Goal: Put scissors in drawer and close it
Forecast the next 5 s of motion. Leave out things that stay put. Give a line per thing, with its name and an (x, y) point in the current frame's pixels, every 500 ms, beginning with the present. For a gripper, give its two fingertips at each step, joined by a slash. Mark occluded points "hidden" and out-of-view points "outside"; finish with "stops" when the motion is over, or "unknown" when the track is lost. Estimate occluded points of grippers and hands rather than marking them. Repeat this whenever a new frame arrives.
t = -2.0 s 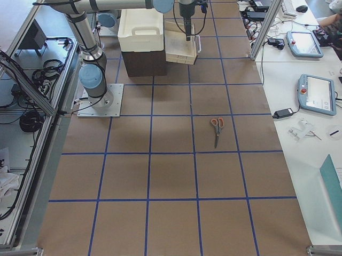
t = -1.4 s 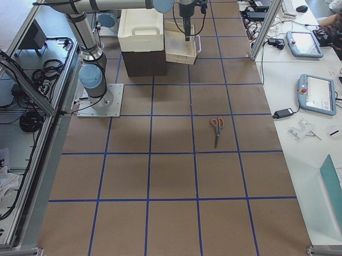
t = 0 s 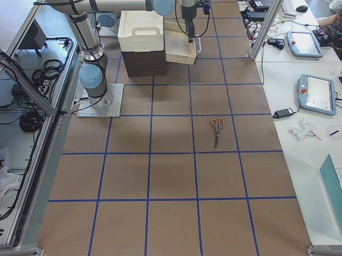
robot's right gripper: (188, 32)/(190, 42) (189, 38)/(195, 48) (194, 52)/(205, 61) (199, 71)/(212, 78) (200, 90)/(215, 96) (203, 105)/(219, 107) (207, 123)/(223, 122) (209, 129)/(224, 127) (210, 132)/(225, 131) (213, 133)/(223, 132) (215, 133)/(221, 132)

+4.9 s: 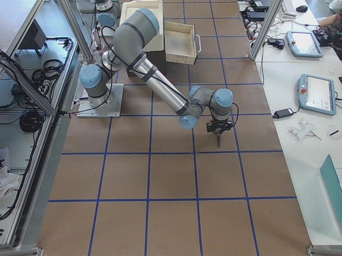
orange-handled scissors: (218, 130) (215, 106) (211, 82) (203, 65) (193, 49) (184, 35) (184, 38) (183, 40) stops
robot's right gripper: (215, 133)/(220, 133) (213, 120)/(219, 119) (208, 86)/(213, 86) (198, 54)/(204, 54) (188, 40)/(193, 40) (182, 38)/(187, 39) (180, 40)/(185, 40) (180, 40)/(186, 41) (182, 35)/(194, 37) (189, 34)/(198, 40) (190, 44)/(195, 54)

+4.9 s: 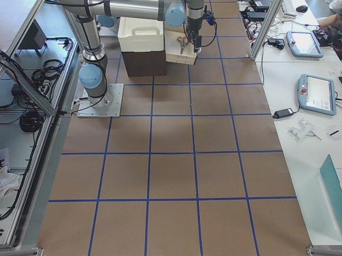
robot's left gripper: outside (189, 2)/(191, 10) (198, 18)/(200, 26) (205, 29)/(206, 38) (205, 37)/(206, 46) (205, 42)/(207, 51) (204, 44)/(205, 52) (202, 47)/(203, 55) (200, 46)/(201, 54) (198, 44)/(199, 52) (195, 41)/(196, 50)
robot's right gripper: (190, 43)/(195, 53) (190, 43)/(194, 54) (188, 39)/(188, 50) (187, 33)/(187, 45) (185, 32)/(186, 44) (185, 33)/(186, 44) (185, 36)/(186, 46) (185, 35)/(184, 45) (184, 33)/(183, 43) stops

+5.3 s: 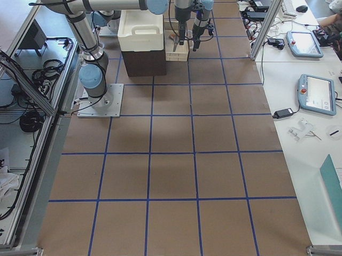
wooden drawer with white handle: (174, 41) (168, 41) (163, 41) (157, 41) (154, 41) stops
robot's left gripper: (192, 40)/(193, 49) (187, 39)/(188, 48) (182, 38)/(182, 47) (177, 36)/(177, 45) (173, 36)/(173, 45) (171, 35)/(170, 44) (173, 35)/(173, 44) (183, 25)/(183, 34) (178, 11)/(178, 20) (169, 3)/(169, 11) outside/(171, 2)

